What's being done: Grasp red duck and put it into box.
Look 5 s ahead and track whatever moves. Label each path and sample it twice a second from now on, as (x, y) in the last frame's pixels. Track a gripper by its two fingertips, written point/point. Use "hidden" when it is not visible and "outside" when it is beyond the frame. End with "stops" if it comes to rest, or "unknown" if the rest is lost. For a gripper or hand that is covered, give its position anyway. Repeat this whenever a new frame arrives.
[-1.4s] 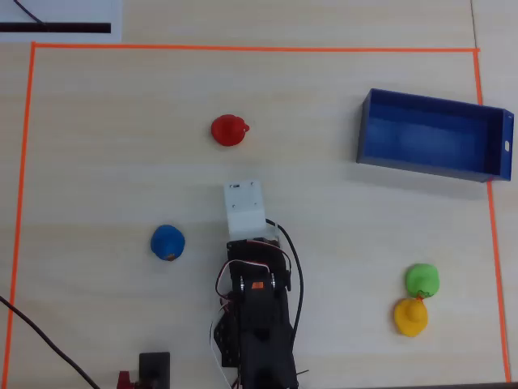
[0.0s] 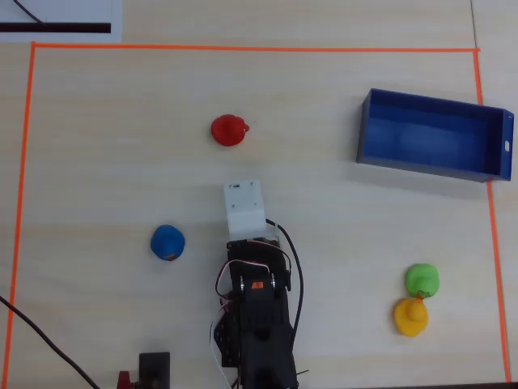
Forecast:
red duck: (229, 130) (229, 130) (229, 130) (229, 130) (229, 130) (229, 130) (229, 130) (244, 140) (313, 94) (393, 111) (417, 132)
gripper: (253, 242)/(250, 242) (253, 242)/(250, 242) (253, 242)/(251, 242) (244, 204)/(244, 204) (240, 143)/(216, 147) (244, 127)/(214, 132) (256, 116)/(230, 119) (257, 129)/(251, 129) (294, 79)/(288, 78) (425, 110)/(420, 107) (436, 129)/(428, 123)

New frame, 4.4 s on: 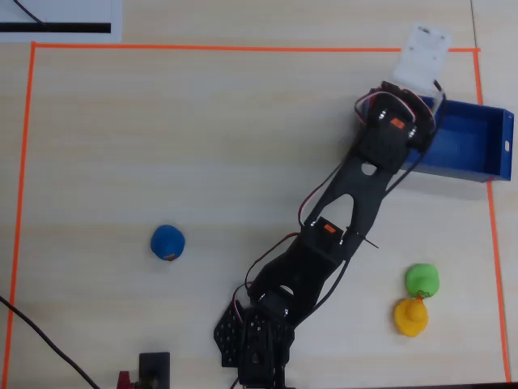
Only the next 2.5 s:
red duck: (387, 106) (418, 132) stops
gripper: (406, 98)/(400, 96) (435, 128)/(430, 125) (443, 122)/(428, 110) (299, 126)/(299, 126) (255, 240)/(255, 240) (255, 241)/(255, 241)

